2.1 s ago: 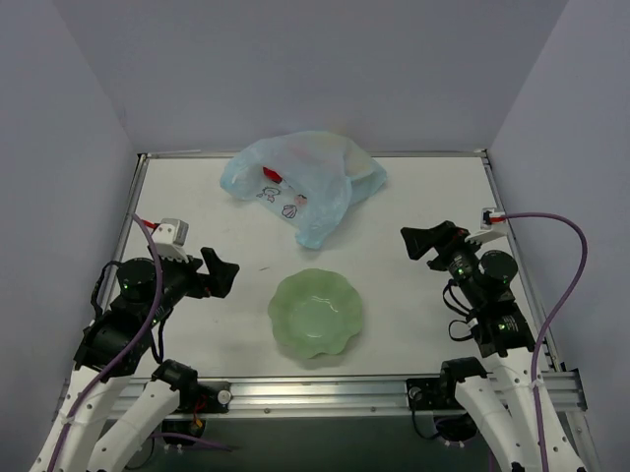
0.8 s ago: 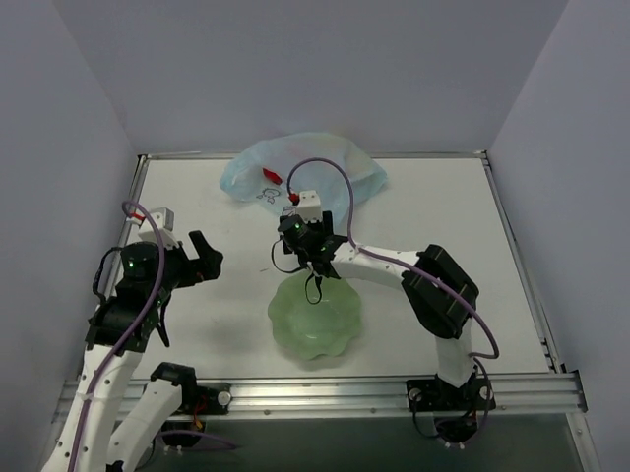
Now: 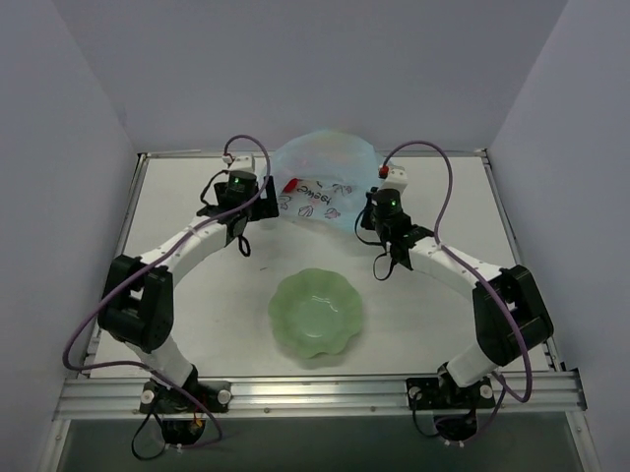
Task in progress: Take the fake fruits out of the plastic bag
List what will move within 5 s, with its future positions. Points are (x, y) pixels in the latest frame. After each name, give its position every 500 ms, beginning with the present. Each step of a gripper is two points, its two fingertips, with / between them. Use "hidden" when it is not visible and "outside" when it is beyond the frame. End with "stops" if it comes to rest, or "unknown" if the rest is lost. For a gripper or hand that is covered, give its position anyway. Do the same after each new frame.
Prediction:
light blue plastic bag: (319, 180) (323, 180) (314, 198) (317, 211) (318, 205) (320, 203) (317, 202) (311, 202) stops
dark red pomegranate: (289, 181) (289, 181) (302, 219) hidden hidden (301, 208) (299, 209) (300, 209) (304, 212) (304, 246) (308, 294)
robot's left gripper: (245, 208)/(275, 204) (268, 193)/(274, 194) (264, 217)/(264, 217) (268, 249)/(268, 249) (273, 234)/(273, 234) (273, 222)/(273, 222) (267, 227)/(267, 227) (268, 236)/(268, 236) (271, 238)/(271, 238) (270, 235)/(270, 235) (269, 230)/(269, 230)
robot's right gripper: (363, 210)/(363, 210) (363, 210)/(363, 210) (369, 200)/(369, 200) (375, 208)/(401, 212) (322, 232)/(325, 231) (298, 231)/(318, 229) (296, 221)/(319, 220) (290, 204)/(317, 205) (287, 207)/(305, 207) (295, 235)/(313, 232) (305, 290)/(324, 281)

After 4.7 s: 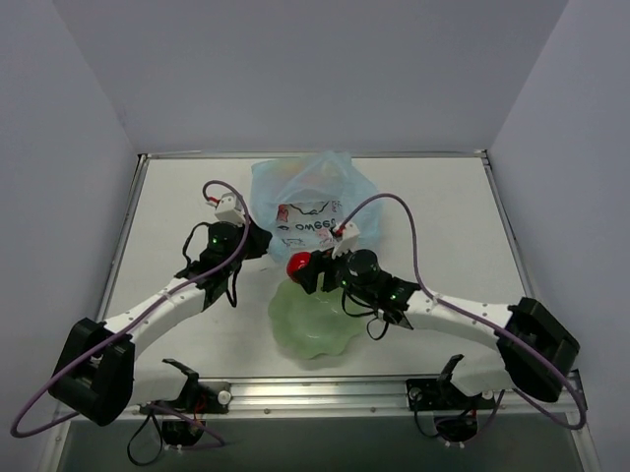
light blue plastic bag: (311, 205) (312, 206) (313, 207) (305, 206) (293, 205) (296, 205) (301, 206) (295, 203) (291, 201) (294, 200) (300, 201)
dark red pomegranate: (301, 266) (312, 314) (307, 321) (302, 318) stops
red apple: hidden hidden hidden hidden hidden (273, 201) hidden (275, 202) (277, 204) (285, 212) (300, 234)
robot's left gripper: (271, 232)/(271, 232) (263, 233)/(263, 233) (259, 245)/(259, 245) (263, 244)/(263, 244) (266, 246)/(266, 246) (264, 239)/(264, 239) (260, 233)/(260, 233) stops
robot's right gripper: (295, 271)/(313, 264) (297, 301)/(321, 289) (282, 248)/(286, 247) (267, 210)/(293, 211) (251, 204)/(275, 205) (275, 221)/(282, 221) (274, 231)/(293, 229) (255, 201)/(282, 204) (249, 191)/(273, 193) (274, 208)/(293, 208) (291, 240)/(309, 236)

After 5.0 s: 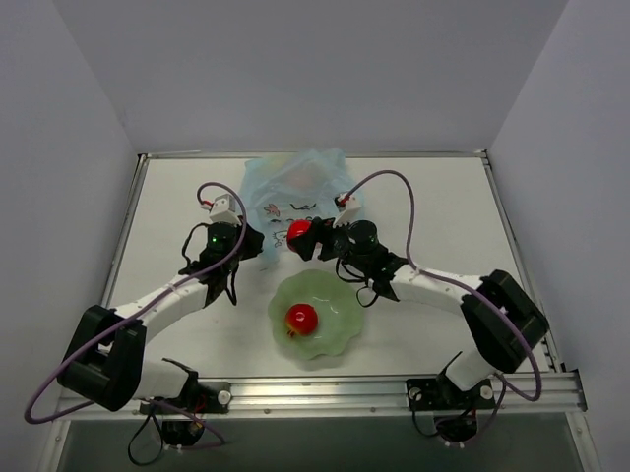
red apple: (301, 235) (327, 285) (332, 309) stops
orange: hidden hidden hidden hidden hidden hidden hidden (302, 213) (305, 240) (308, 270) (307, 286)
robot's left gripper: (264, 233)/(264, 233) (266, 225)/(266, 225) (271, 229)/(271, 229) (272, 230)/(272, 230) (275, 231)/(275, 231) (280, 233)/(280, 233) (283, 235)/(283, 235) (278, 234)/(278, 234) (271, 233)/(271, 233) stops
robot's right gripper: (290, 241)/(309, 237) (320, 300)/(341, 292) (319, 303)/(347, 293) (305, 254)/(306, 253) (294, 218)/(303, 218) (283, 194)/(312, 198) (289, 188)/(303, 190) (296, 211)/(312, 211) (296, 249)/(313, 245) (306, 287)/(323, 281) (310, 267)/(319, 264)

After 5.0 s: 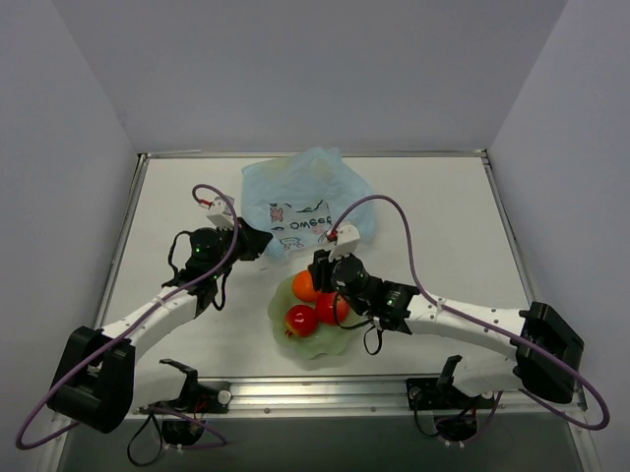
light blue plastic bag: (307, 203) (307, 202) (301, 201) (298, 201) (303, 191) (303, 209) (303, 209) (303, 209) (310, 212) (300, 206) (294, 213)
yellow mango: hidden hidden hidden hidden (273, 179) (271, 177) (271, 177) (271, 177) (282, 178) hidden (316, 223)
robot's left gripper: (271, 234)/(271, 234) (275, 234)/(275, 234) (253, 228)/(253, 228) (268, 236)/(268, 236) (249, 198)/(270, 197) (224, 179)/(239, 168) (221, 192)/(230, 179) (237, 182)/(245, 165) (260, 166)/(260, 166) (266, 131)/(266, 131) (266, 150)/(266, 150)
robot's right gripper: (310, 266)/(319, 263) (307, 225)/(309, 225) (281, 196)/(299, 196) (319, 187)/(342, 187) (309, 220)/(337, 215) (282, 241)/(309, 229) (266, 260)/(291, 245) (263, 266)/(288, 250) (270, 260)/(297, 246) (308, 253)/(331, 246) (322, 256)/(338, 253)

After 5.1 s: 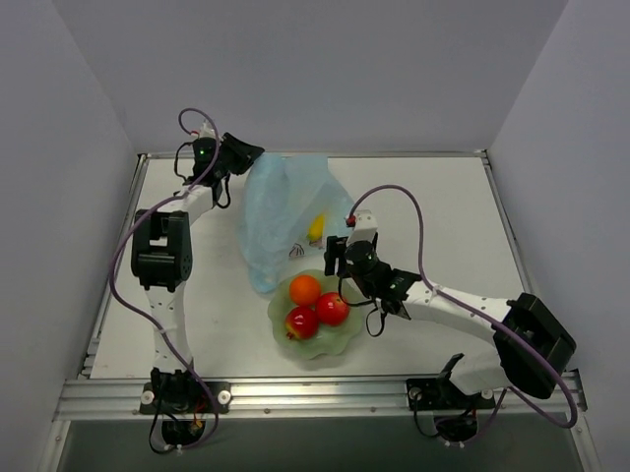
light blue plastic bag: (293, 215) (282, 212) (282, 213) (281, 213) (280, 209) (286, 205) stops
yellow mango: (316, 223) (316, 225) (316, 225) hidden (315, 225) (316, 221) hidden hidden hidden (318, 229) (318, 263)
robot's left gripper: (260, 152)/(262, 149) (221, 154)/(236, 136) (237, 262)/(253, 258) (236, 289)/(262, 285) (268, 270)/(268, 270) (282, 254)/(282, 254) (287, 254)/(287, 254) (291, 268)/(291, 268) (292, 269)/(292, 269) (290, 266)/(290, 266) (289, 256)/(289, 256)
robot's right gripper: (326, 254)/(347, 252) (329, 245)/(332, 245) (319, 248)/(319, 248) (295, 252)/(295, 252) (308, 205)/(309, 205) (312, 223)/(317, 222) (299, 222)/(312, 220) (309, 220)/(330, 219) (314, 220)/(323, 219) (312, 242)/(323, 240) (319, 280)/(330, 275)

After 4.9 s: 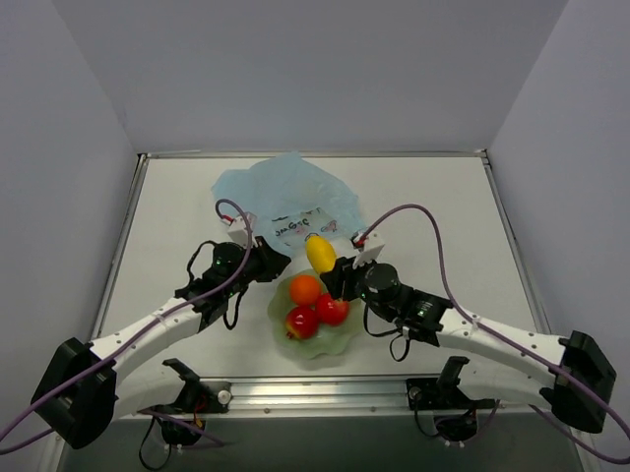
light blue plastic bag: (288, 203) (288, 202) (287, 202) (287, 201) (287, 201) (286, 202) (270, 201) (276, 201) (284, 193) (287, 187) (287, 184)
yellow mango: (321, 256) (302, 308) (293, 334) (297, 336) stops
pale yellow pear: hidden hidden hidden hidden hidden hidden hidden (311, 195) (316, 214) (329, 242) (329, 315)
robot's left gripper: (290, 257)/(290, 257) (288, 255)/(288, 255) (287, 255)/(287, 255) (286, 253)/(286, 253) (286, 252)/(286, 252) (288, 261)/(288, 261) (291, 264)/(291, 264) (289, 270)/(289, 270) (290, 254)/(290, 254) (294, 247)/(294, 247) (295, 239)/(295, 239)
robot's right gripper: (322, 275)/(333, 271) (301, 341)/(310, 332) (299, 352)/(310, 339) (309, 317)/(318, 309) (313, 240)/(318, 240) (291, 209)/(317, 209) (277, 191)/(303, 197) (293, 197)/(302, 200) (310, 225)/(320, 227) (323, 256)/(334, 255) (331, 331)/(342, 327)

